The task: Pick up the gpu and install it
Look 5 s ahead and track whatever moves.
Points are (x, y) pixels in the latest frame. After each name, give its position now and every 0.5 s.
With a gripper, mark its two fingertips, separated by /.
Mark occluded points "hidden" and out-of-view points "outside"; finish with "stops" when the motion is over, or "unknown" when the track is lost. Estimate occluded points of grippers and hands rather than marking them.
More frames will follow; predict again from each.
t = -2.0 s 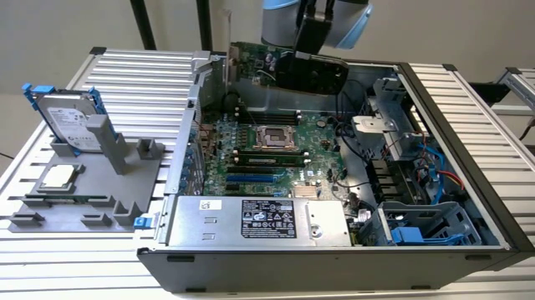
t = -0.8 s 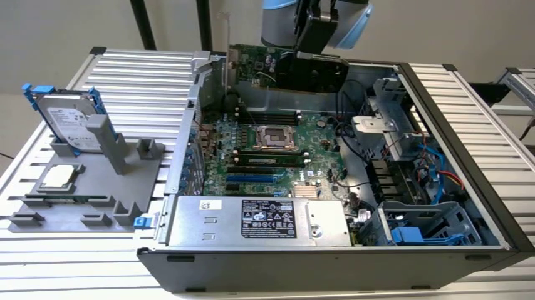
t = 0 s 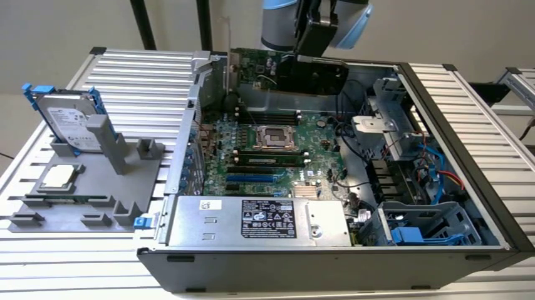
graphics card with black cooler: (288, 71) (288, 74) (288, 76) (288, 76) (288, 78) (288, 79) (288, 80) (287, 82) (287, 83) (287, 86) (287, 89)
gripper: (300, 68)/(300, 68) (301, 73)/(301, 73) (301, 74)/(301, 74) (301, 75)/(301, 75) (301, 76)/(301, 76) (301, 78)/(301, 78) (300, 79)/(300, 79) (300, 79)/(300, 79) (300, 81)/(300, 81) (300, 84)/(300, 84) (299, 87)/(299, 87)

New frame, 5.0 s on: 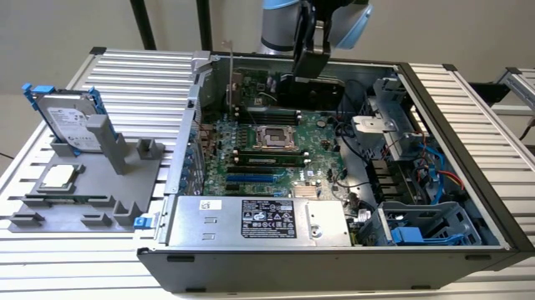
graphics card with black cooler: (287, 89) (286, 91) (286, 92) (285, 93) (285, 95) (285, 96) (284, 98) stops
gripper: (299, 87)/(299, 87) (299, 89)/(299, 89) (298, 91)/(298, 91) (298, 92)/(298, 92) (298, 92)/(298, 92) (298, 94)/(298, 94) (297, 96)/(297, 96) stops

